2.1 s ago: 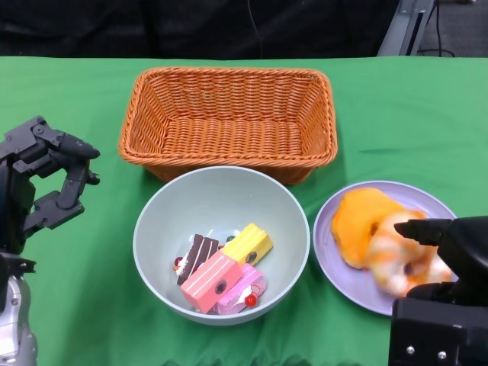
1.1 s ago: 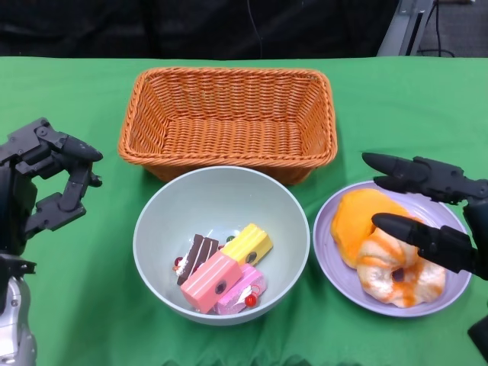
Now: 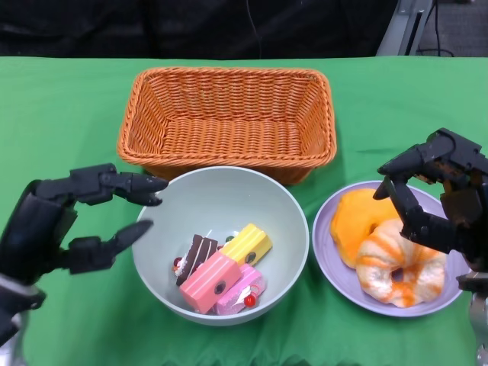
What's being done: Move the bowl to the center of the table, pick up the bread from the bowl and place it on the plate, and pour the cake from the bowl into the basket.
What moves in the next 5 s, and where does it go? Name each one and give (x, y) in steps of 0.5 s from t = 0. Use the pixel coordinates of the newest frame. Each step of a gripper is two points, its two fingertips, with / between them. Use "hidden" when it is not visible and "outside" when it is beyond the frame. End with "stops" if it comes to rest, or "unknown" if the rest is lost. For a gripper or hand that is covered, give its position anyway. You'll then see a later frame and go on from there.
pale blue bowl: (221, 246) (221, 246) (221, 246) (221, 246) (220, 246) (220, 247) (221, 246) (225, 244) (226, 241) (227, 238) (222, 230)
yellow cake slice: (246, 247) (246, 247) (246, 247) (246, 247) (244, 247) (243, 246) (245, 246) (248, 245) (251, 242) (254, 243) (252, 237)
salmon pink cake slice: (211, 281) (211, 281) (211, 281) (212, 281) (213, 281) (214, 280) (215, 279) (217, 277) (215, 273) (213, 269) (209, 262)
chocolate cake slice: (196, 260) (196, 260) (196, 260) (196, 260) (196, 261) (195, 261) (197, 260) (200, 258) (201, 250) (202, 246) (200, 239)
magenta cake slice: (240, 290) (240, 290) (240, 290) (240, 290) (240, 290) (240, 290) (242, 290) (245, 288) (246, 285) (246, 283) (243, 276)
left robot gripper: (151, 222)/(168, 184) (152, 262)/(180, 223) (154, 302)/(193, 262) (158, 330)/(203, 289) (165, 340)/(211, 300) (172, 350)/(218, 311) (181, 347)/(224, 313) (193, 336)/(228, 309) (199, 325)/(226, 307) (200, 320)/(219, 302) (196, 313)/(210, 292)
right robot gripper: (390, 178)/(378, 170) (388, 175)/(378, 166) (386, 171)/(378, 161) (382, 170)/(375, 160) (373, 175)/(368, 164) (365, 179)/(361, 167) (361, 182)/(357, 170) (360, 183)/(355, 172) stops

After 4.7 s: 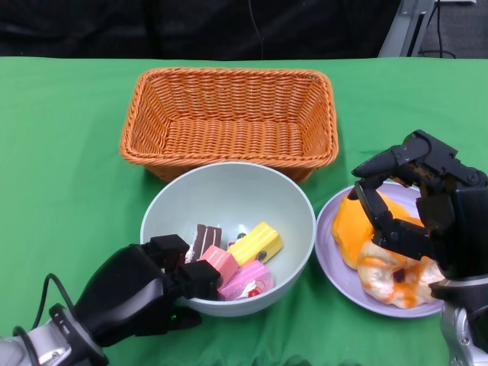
pale blue bowl: (228, 239) (217, 225) (209, 172) (201, 118) (231, 102) (258, 89) (277, 72) (284, 55) (269, 42) (244, 45) (228, 51)
yellow cake slice: (255, 246) (250, 232) (246, 179) (242, 126) hidden hidden hidden hidden hidden (219, 135) (219, 135)
salmon pink cake slice: (214, 268) (206, 258) (202, 205) (199, 152) hidden hidden hidden hidden (254, 113) (263, 119) (265, 120)
chocolate cake slice: (204, 247) (197, 234) (195, 187) (192, 139) hidden hidden hidden hidden hidden (252, 142) (255, 145)
magenta cake slice: (246, 283) (240, 271) hidden hidden hidden hidden hidden hidden hidden (296, 148) (296, 148)
left robot gripper: (201, 319)/(217, 299) (193, 308)/(205, 288) (192, 257)/(198, 229) (192, 207)/(191, 170) (216, 180)/(210, 129) (241, 154)/(227, 93) (263, 124)/(240, 58) (269, 89)/(236, 32) (250, 52)/(210, 26) (224, 38)/(194, 42) (208, 32)/(183, 53)
right robot gripper: (358, 184)/(352, 173) (358, 184)/(352, 173) (335, 210)/(330, 202) (313, 236)/(308, 230) (294, 258)/(289, 253) (285, 272)/(280, 267) (280, 281)/(275, 276) (277, 287)/(272, 282) (276, 290)/(270, 284) stops

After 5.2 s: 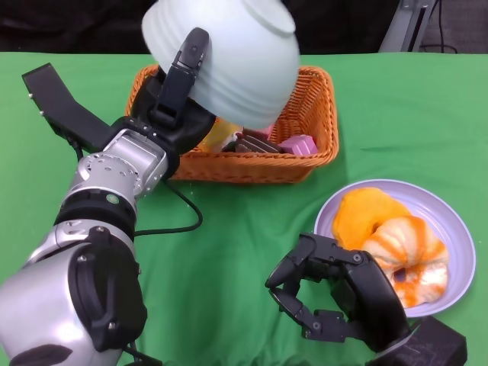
pale blue bowl: (223, 53) (219, 46) (230, 30) (234, 44) (215, 77) (173, 115) (162, 166) (175, 226) (169, 253) (167, 250) (177, 249)
left robot gripper: (202, 30)/(179, 57) (206, 17)/(175, 42) (223, 36)/(181, 19) (221, 109)/(188, 46) (186, 164)/(178, 115) (156, 214)/(161, 190) (146, 263)/(159, 253) (147, 314)/(162, 309) (138, 334)/(150, 327) (136, 328)/(150, 319) (151, 329)/(164, 326)
right robot gripper: (271, 290)/(266, 285) (270, 290)/(265, 286) (270, 290)/(265, 286) (273, 286)/(268, 282) (280, 276)/(275, 271) (289, 267)/(284, 262) (292, 263)/(287, 258) (293, 258)/(289, 253) (294, 257)/(291, 252) stops

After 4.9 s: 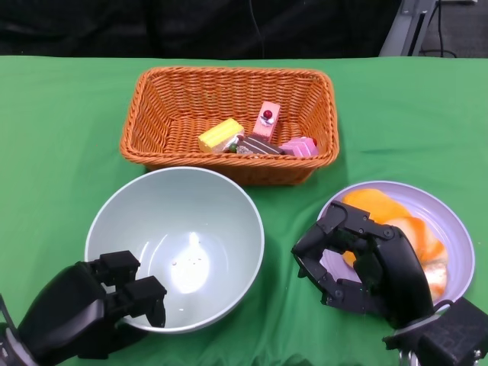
pale blue bowl: (175, 249) (192, 246) (194, 244) (193, 243) (191, 242) (189, 242) (199, 236) (220, 231) stops
left robot gripper: (149, 329)/(162, 326) (167, 326)/(181, 321) (177, 338)/(209, 296) (174, 336)/(210, 278) (169, 332)/(208, 261) (165, 328)/(205, 244) (169, 299)/(204, 222) (198, 276)/(220, 214) (207, 250)/(223, 229) (194, 256)/(208, 266) (194, 264)/(208, 283)
right robot gripper: (296, 255)/(292, 250) (297, 255)/(293, 250) (297, 255)/(293, 250) (298, 256)/(294, 251) (298, 257)/(294, 252) (298, 258)/(294, 252) (298, 259)/(294, 254) (301, 270)/(297, 265) (303, 274)/(299, 268) (308, 277)/(304, 271) (314, 278)/(309, 272)

